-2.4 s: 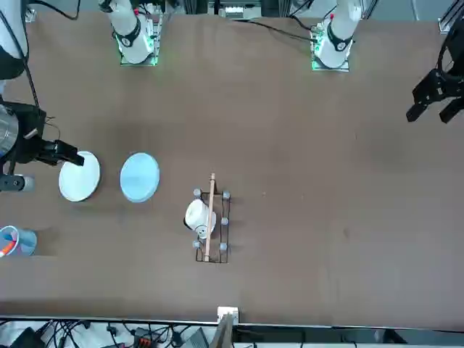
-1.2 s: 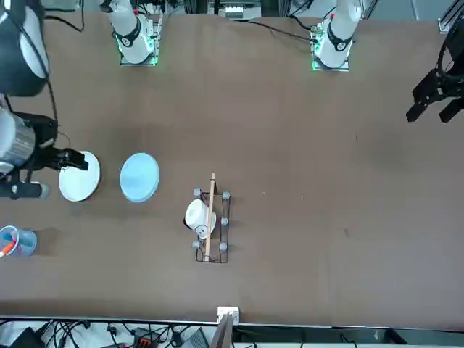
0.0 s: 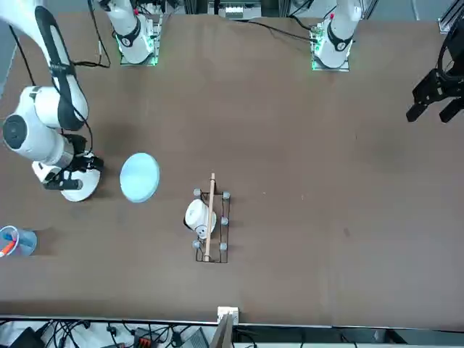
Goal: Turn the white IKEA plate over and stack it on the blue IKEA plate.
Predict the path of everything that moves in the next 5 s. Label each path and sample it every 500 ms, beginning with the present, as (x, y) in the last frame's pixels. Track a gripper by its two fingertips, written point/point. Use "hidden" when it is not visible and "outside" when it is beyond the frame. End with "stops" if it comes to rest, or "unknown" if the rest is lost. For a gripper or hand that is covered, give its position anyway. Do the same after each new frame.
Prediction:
white plate: (79, 176) (79, 176) (79, 176) (79, 176) (80, 176) (79, 174) (80, 172) (96, 167) (124, 165) (151, 167) (166, 162)
left gripper: (98, 169)/(104, 163) (96, 172)/(108, 171) (97, 173)/(110, 173) (98, 172)/(109, 172) (100, 172)/(107, 172) (100, 170)/(103, 169) (100, 168)/(102, 166) (110, 163)/(112, 162) (127, 159)/(128, 158) (145, 158)/(146, 156) (157, 146)/(157, 148)

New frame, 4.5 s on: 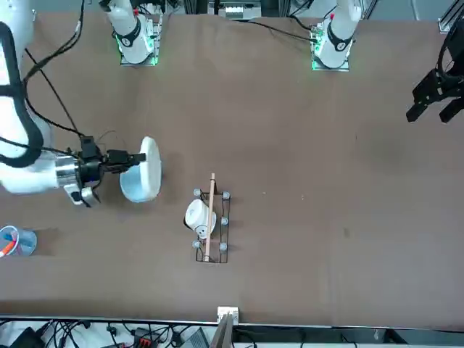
white plate: (151, 167) (166, 162) (164, 162) (160, 163) (154, 166) (153, 171) (152, 175) stops
left gripper: (145, 158)/(146, 156) (157, 146)/(157, 148) (154, 143)/(155, 146) (148, 144)/(149, 147) (137, 147)/(138, 151) (130, 151)/(133, 156) (123, 154)/(127, 161) (115, 158)/(117, 168) (108, 163)/(108, 172) (106, 166)/(104, 172) (108, 169)/(106, 171)

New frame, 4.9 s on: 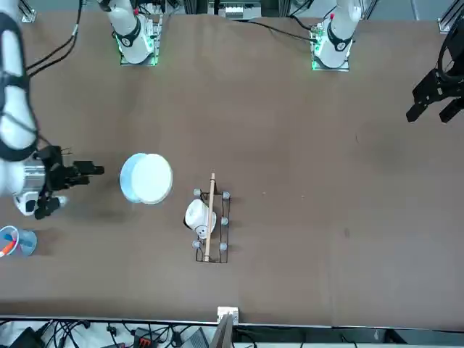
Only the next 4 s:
white plate: (152, 179) (152, 179) (152, 179) (152, 179) (149, 181) (143, 179) (139, 178) stops
left gripper: (104, 169)/(102, 172) (120, 170)/(118, 170) (136, 171)/(135, 168) (141, 173)/(142, 168) (138, 176)/(139, 172) (129, 178)/(130, 174) (119, 179)/(120, 175) (105, 173)/(106, 169) (91, 162)/(93, 157)

